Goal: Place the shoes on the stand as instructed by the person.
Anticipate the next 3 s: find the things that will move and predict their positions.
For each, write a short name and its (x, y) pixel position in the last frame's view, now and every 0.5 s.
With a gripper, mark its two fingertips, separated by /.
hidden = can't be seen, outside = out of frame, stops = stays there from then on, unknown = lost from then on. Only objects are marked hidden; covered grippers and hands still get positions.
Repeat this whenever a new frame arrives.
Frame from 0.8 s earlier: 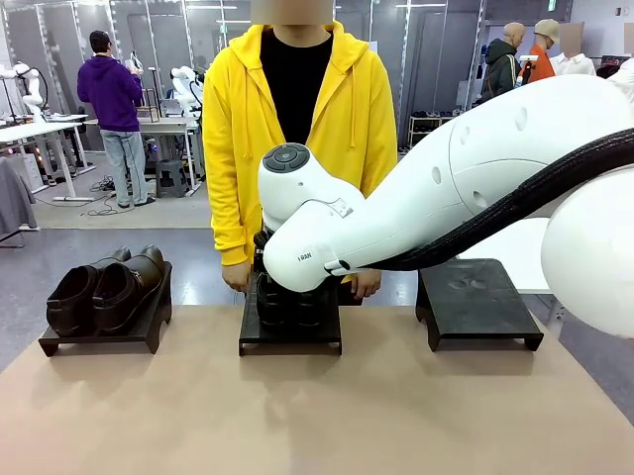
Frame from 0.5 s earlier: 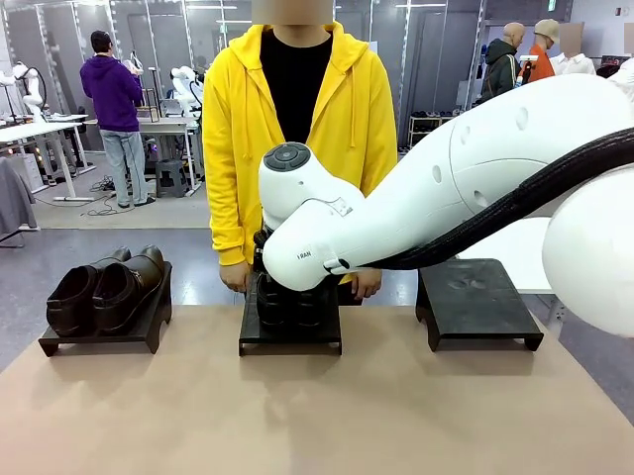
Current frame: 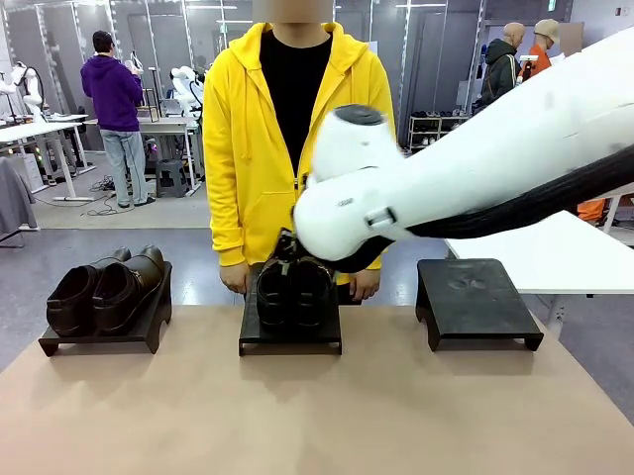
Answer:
robot's right gripper: (331, 278)/(288, 270) (403, 269)/(366, 240) (522, 282)/(496, 236) (632, 323)/(626, 263) outside stops

